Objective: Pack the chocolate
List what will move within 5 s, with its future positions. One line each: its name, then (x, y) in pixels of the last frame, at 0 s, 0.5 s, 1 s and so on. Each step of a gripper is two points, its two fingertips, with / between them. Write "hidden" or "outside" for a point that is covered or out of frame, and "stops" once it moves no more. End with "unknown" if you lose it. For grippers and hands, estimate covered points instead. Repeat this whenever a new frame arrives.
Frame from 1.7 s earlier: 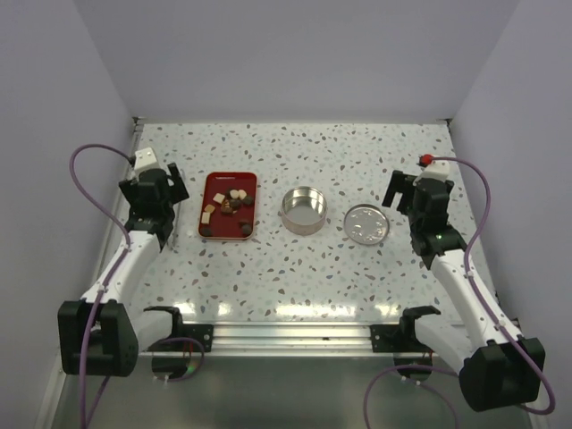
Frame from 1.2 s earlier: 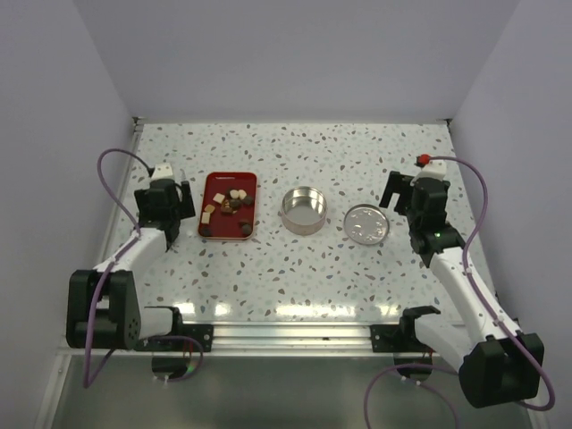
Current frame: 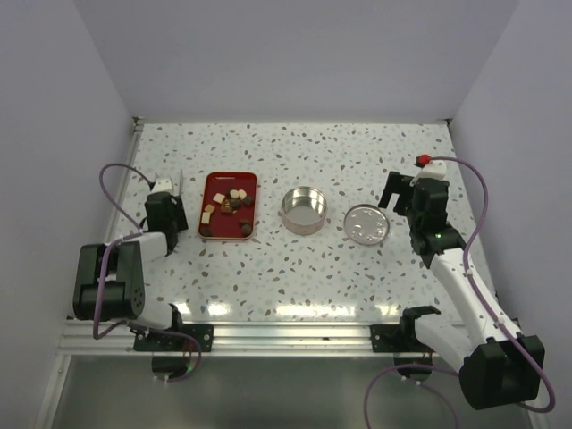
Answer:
metal tongs: (173, 209) (186, 191) (200, 181) (207, 193) (208, 206) (211, 213) (213, 214) (220, 207) (242, 198) (269, 205) (278, 209)
dark square chocolate: (227, 193) (227, 193) (227, 193) (227, 193) (227, 193) (227, 193) (226, 192) (236, 186) (265, 176) (293, 184) (302, 189)
robot's left gripper: (163, 220)/(178, 218) (160, 200)/(175, 197) (194, 188)/(208, 188) (197, 203)/(211, 203) (201, 215)/(213, 216) (205, 221)/(216, 222) (208, 222)/(215, 222) (209, 213)/(216, 214) (228, 204)/(234, 205) (265, 213)/(271, 217) (266, 215)/(273, 220)

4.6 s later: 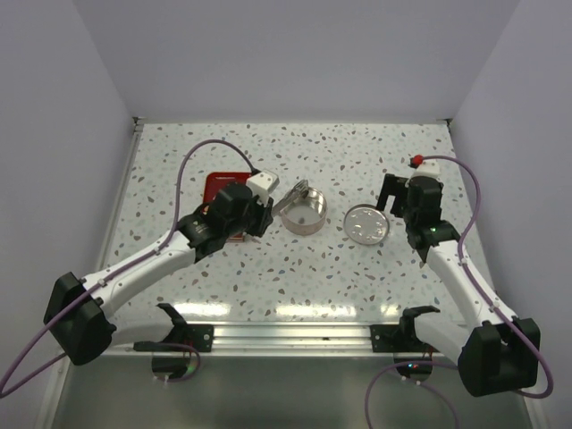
metal tongs: (277, 209) (279, 209) (261, 200) (232, 189) (216, 205) (213, 211) (214, 212) (213, 212) (214, 212) (214, 211) (214, 208)
dark square chocolate: (301, 189) (302, 189) (296, 200) (293, 205) stops
white square chocolate: hidden (217, 198) hidden hidden hidden (218, 197) (219, 196) (219, 195) (220, 194) (222, 189) (223, 182)
robot's left gripper: (266, 215)/(272, 219) (266, 216)/(274, 220) (263, 213)/(271, 217) (222, 195)/(232, 197) (208, 215)/(218, 216) (201, 218)/(213, 219) (199, 223)/(212, 224) (200, 219)/(212, 220) (202, 222)/(214, 224) (204, 223)/(213, 224) (206, 213)/(214, 214)

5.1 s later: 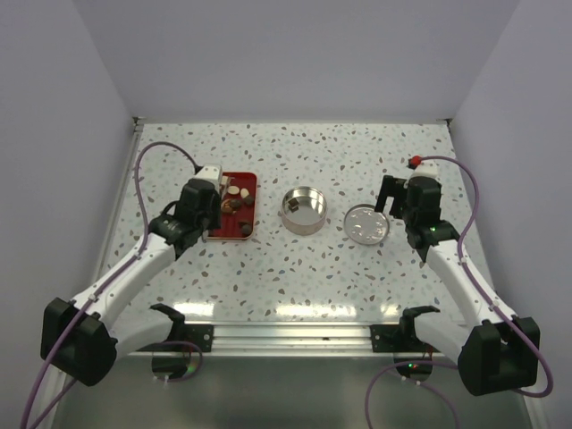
metal tongs: (214, 207) (257, 207) (284, 210) (284, 210) (269, 202) (230, 205) (224, 209) stops
white square chocolate: (223, 181) (273, 184) (304, 192) (305, 208) stops
robot's left gripper: (209, 212)/(217, 213) (259, 210)/(266, 213) (274, 217)/(282, 221) (275, 217)/(284, 222) (253, 202)/(263, 205) (217, 209)/(226, 210) (215, 214)/(226, 215) stops

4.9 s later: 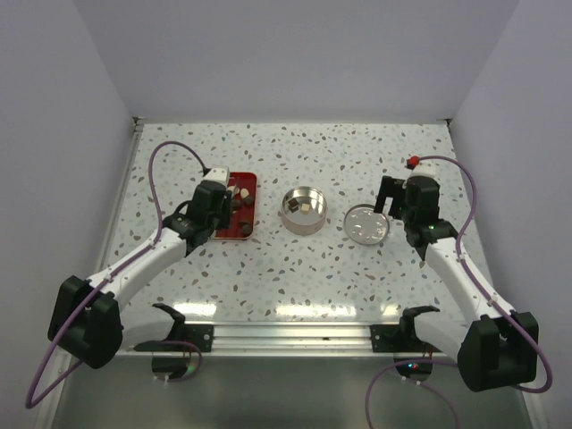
metal tongs: (223, 208) (224, 211) (225, 212) (237, 211) (256, 208) (272, 219) (275, 218) (245, 198) (226, 217) (219, 221) (218, 228)
white oval chocolate: (233, 189) (233, 189) (233, 189) (249, 187) (276, 185) (294, 197) (293, 201) (292, 214) stops
robot's left gripper: (212, 213)/(225, 214) (212, 216)/(225, 217) (216, 217)/(225, 218) (214, 213)/(223, 214) (247, 216)/(255, 219) (264, 225)/(274, 229) (264, 223)/(276, 228) (244, 211)/(256, 214) (216, 226)/(228, 228) (208, 230)/(221, 231) (207, 237)/(220, 237)

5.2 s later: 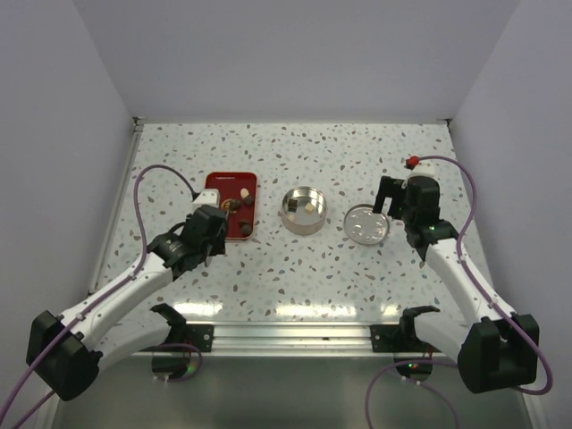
metal tongs: (217, 231) (218, 232) (218, 231) (247, 221) (270, 218) (279, 217) (261, 212) (228, 209) (228, 221) stops
light brown chocolate: (225, 210) (225, 209) (224, 207) (262, 196) (287, 195) (296, 196) hidden (302, 223) stops
robot's left gripper: (206, 240)/(219, 240) (208, 241)/(221, 241) (211, 240)/(220, 240) (232, 226)/(240, 228) (269, 222)/(277, 225) (271, 223)/(282, 228) (257, 218)/(269, 221) (218, 221)/(230, 223) (214, 232)/(228, 233) stops

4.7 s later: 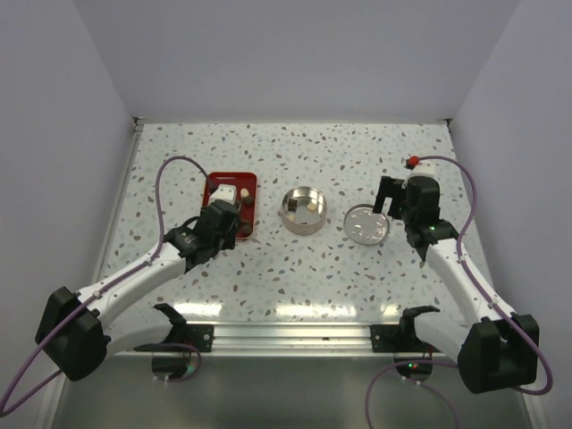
metal tongs: (229, 224) (229, 224) (229, 218) (260, 216) (275, 220) (272, 212) (234, 206) (227, 207) (231, 210) stops
dark round chocolate: (235, 204) (235, 203) (238, 195) (277, 191) (293, 199) (289, 208) stops
robot's left gripper: (216, 232)/(229, 234) (218, 231)/(228, 233) (218, 226)/(227, 227) (252, 222)/(262, 225) (265, 227)/(276, 231) (263, 224)/(275, 228) (221, 208)/(233, 209) (217, 217)/(229, 218) (223, 217)/(234, 218) stops

